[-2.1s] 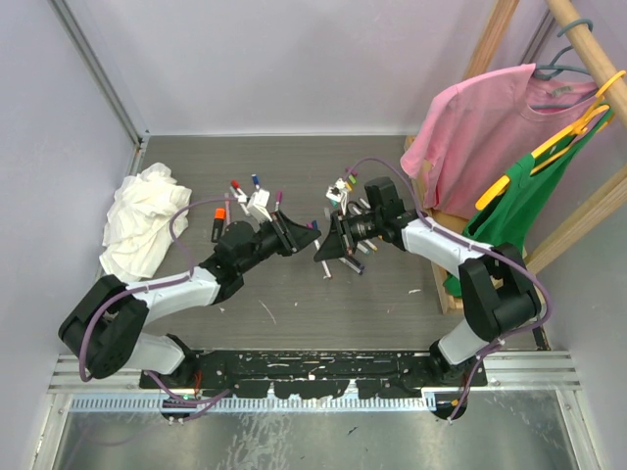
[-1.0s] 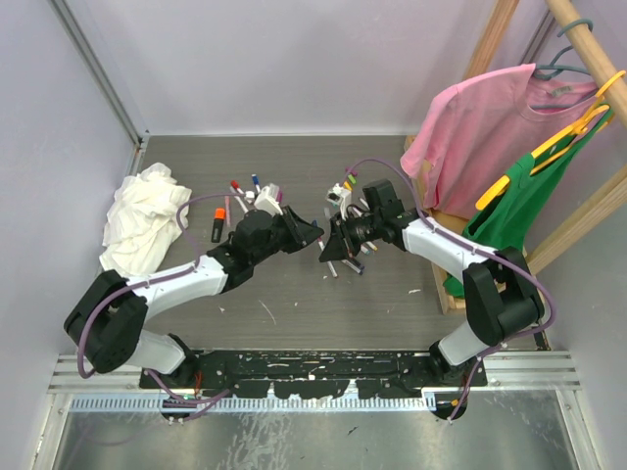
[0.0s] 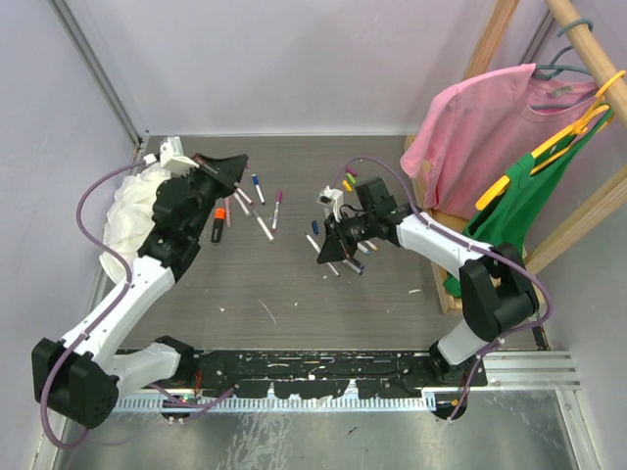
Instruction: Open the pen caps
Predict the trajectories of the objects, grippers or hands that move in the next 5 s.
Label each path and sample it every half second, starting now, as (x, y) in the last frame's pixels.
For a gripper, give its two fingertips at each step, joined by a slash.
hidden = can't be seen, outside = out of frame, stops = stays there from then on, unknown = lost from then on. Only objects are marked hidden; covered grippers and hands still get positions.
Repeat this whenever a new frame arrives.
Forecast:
white pen with magenta end: (321, 255) (334, 254) (335, 257) (336, 261) (337, 265) stops
magenta pen cap: hidden hidden hidden hidden (267, 250) (267, 251) (267, 251) (270, 251) (292, 242) (303, 238) (305, 238)
robot's left gripper: (242, 158)/(243, 156) (250, 220)/(251, 219) (263, 246)/(264, 245) (266, 243)/(268, 242) (266, 245)/(267, 244) (266, 246)/(267, 245) (266, 246)/(267, 245) (270, 249)/(271, 248) (291, 238)/(293, 237) (304, 240)/(306, 239) (303, 240)/(307, 236)
robot's right gripper: (318, 260)/(320, 258) (331, 259)/(332, 257) (334, 274)/(336, 272) (337, 276)/(339, 274) (338, 269)/(340, 267) (337, 270)/(341, 265) (336, 270)/(341, 265) (331, 260)/(336, 254) (341, 243)/(345, 237) stops

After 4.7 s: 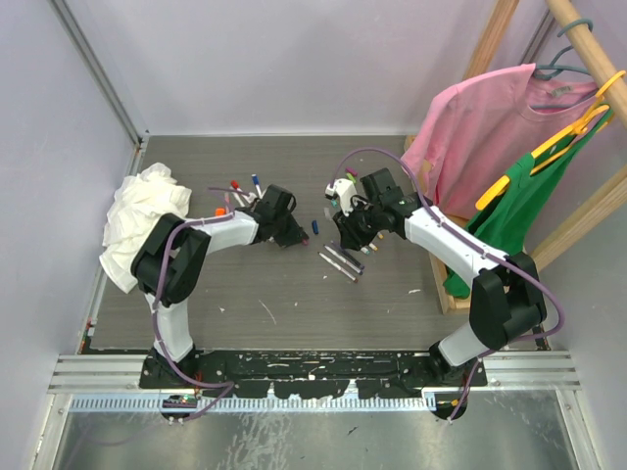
thick white marker: (265, 228) (265, 228) (265, 228) hidden (265, 228) (263, 228) (260, 226) (256, 235) (258, 238) (269, 238) (289, 239)
grey marker cap: hidden hidden hidden hidden hidden hidden hidden hidden hidden (268, 215) (286, 214)
robot's left gripper: (304, 239)/(305, 238) (303, 240)/(308, 235) (299, 240)/(306, 236) (276, 233)/(287, 228) (251, 218)/(273, 217) (255, 223)/(268, 222) (257, 226)/(263, 225) (255, 231)/(259, 231) (251, 234)/(255, 233) (268, 232)/(271, 232) (288, 234)/(291, 233)

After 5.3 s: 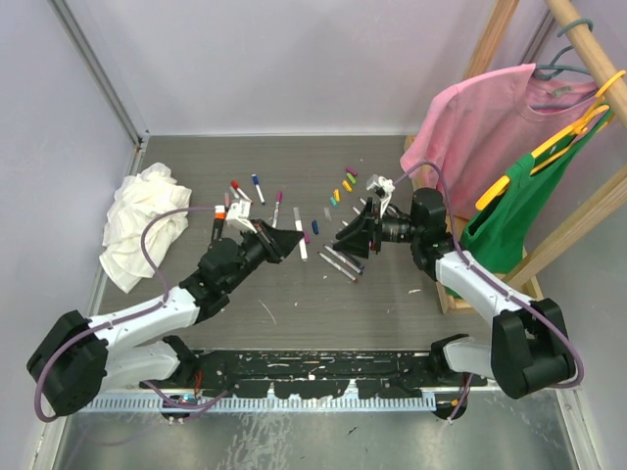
thick white marker: (301, 238) (320, 241) (329, 238) (331, 237) (332, 244) (333, 248) (332, 247) (331, 245) (329, 251) (327, 258) (327, 266)
grey marker cap: (297, 213) (316, 217) (325, 215) (326, 214) (324, 222) (324, 227) (324, 226) (322, 225) hidden hidden (268, 222)
robot's left gripper: (299, 232)/(301, 232) (318, 236)/(321, 236) (330, 234)/(333, 234) (321, 231)/(334, 232) (309, 220)/(321, 218) (326, 223)/(328, 223) (327, 225)/(328, 225) (327, 223)/(328, 223) (281, 171)/(282, 171) (260, 178)/(261, 177) (263, 218)/(264, 217)
robot's right gripper: (333, 245)/(336, 236) (327, 254)/(329, 244) (323, 254)/(325, 249) (325, 253)/(326, 251) (326, 259)/(326, 257) (326, 262)/(327, 260) (325, 261)/(327, 256) (323, 255)/(324, 254) (319, 258)/(320, 257) (319, 267)/(320, 265) (324, 275)/(325, 272)

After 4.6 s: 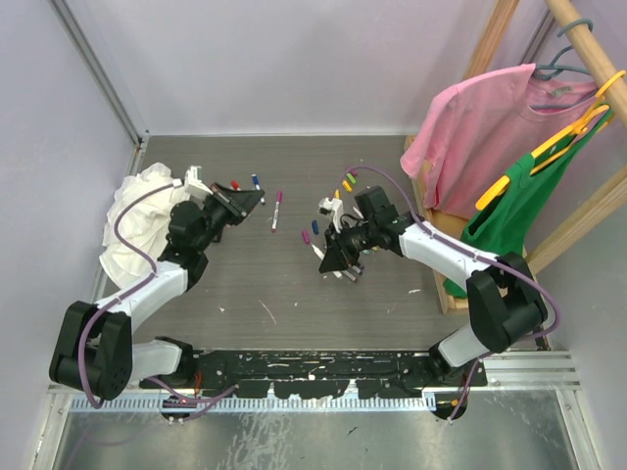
thick white marker: (326, 260) (328, 268) (327, 272) stops
grey marker cap: hidden (268, 222) hidden hidden hidden (296, 242) stops
robot's left gripper: (260, 193)/(261, 192) (264, 223)/(265, 222) (280, 245)/(281, 244) (289, 251)/(291, 249) (291, 251)/(293, 250) (293, 249)/(296, 246) (293, 248)/(298, 244) (287, 250)/(294, 244) (244, 233)/(264, 226) (193, 229)/(225, 221) (205, 232)/(225, 227)
robot's right gripper: (321, 269)/(322, 266) (324, 277)/(326, 274) (326, 281)/(327, 278) (331, 279)/(333, 276) (331, 280)/(335, 274) (330, 279)/(334, 273) (330, 261)/(334, 255) (332, 255)/(337, 249) stops

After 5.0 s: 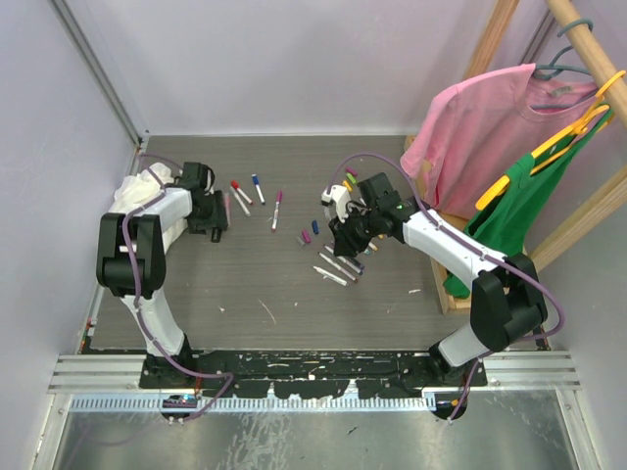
black and orange highlighter: (218, 227) (214, 227) (217, 233) (248, 237) (285, 241) (299, 239) (312, 238) (319, 239) (320, 242) (320, 246) (321, 256)
orange highlighter cap: hidden hidden (217, 217) (244, 219) (279, 222) (292, 221) (305, 221) (310, 223) (308, 227) (307, 232) (307, 243)
robot's left gripper: (206, 233)/(224, 228) (210, 232)/(218, 230) (209, 236)/(217, 233) (251, 239)/(256, 238) (289, 245)/(294, 245) (312, 237)/(318, 235) (315, 240)/(321, 238) (323, 242)/(329, 241) (311, 244)/(331, 238) (292, 227)/(310, 233) (308, 236)/(313, 245)
robot's right gripper: (335, 253)/(339, 247) (335, 254)/(339, 248) (329, 258)/(332, 252) (333, 251)/(335, 244) (332, 261)/(336, 245) (329, 258)/(332, 241) (325, 257)/(328, 244) (324, 253)/(326, 249) (325, 252)/(327, 248) (327, 261)/(327, 258) (327, 269)/(327, 266)

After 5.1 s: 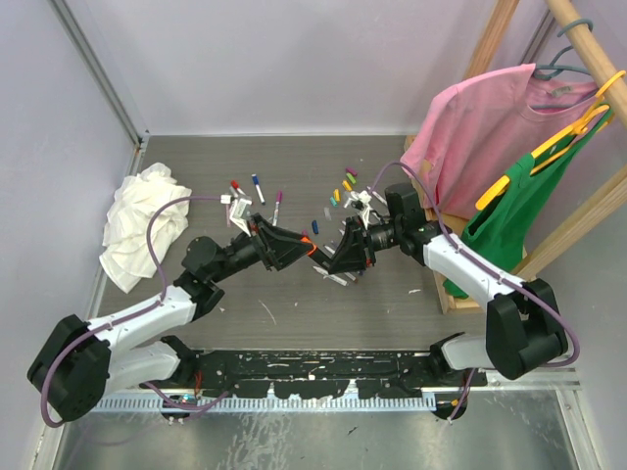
black and orange highlighter: (321, 258) (325, 260) (328, 261) (331, 262) (326, 252) (323, 262) (321, 276) (318, 283) stops
orange highlighter cap: (307, 246) (310, 247) (313, 248) (316, 250) (298, 217) (266, 202) (244, 207) (247, 241) (248, 246) (251, 249) (259, 254)
robot's left gripper: (308, 238)/(312, 244) (310, 240)/(313, 244) (314, 244)/(315, 246) (322, 246)/(323, 248) (312, 230)/(313, 232) (242, 144)/(242, 145) (244, 208)/(246, 207) (248, 238)/(249, 236) (248, 242)/(250, 240) (251, 244)/(252, 242) (263, 250)/(264, 248)
robot's right gripper: (328, 270)/(327, 267) (327, 271)/(326, 268) (328, 274)/(325, 265) (324, 277)/(321, 267) (315, 262)/(315, 258) (321, 274)/(321, 271) (317, 289)/(318, 285) (318, 291)/(320, 288) (319, 290)/(322, 285) stops

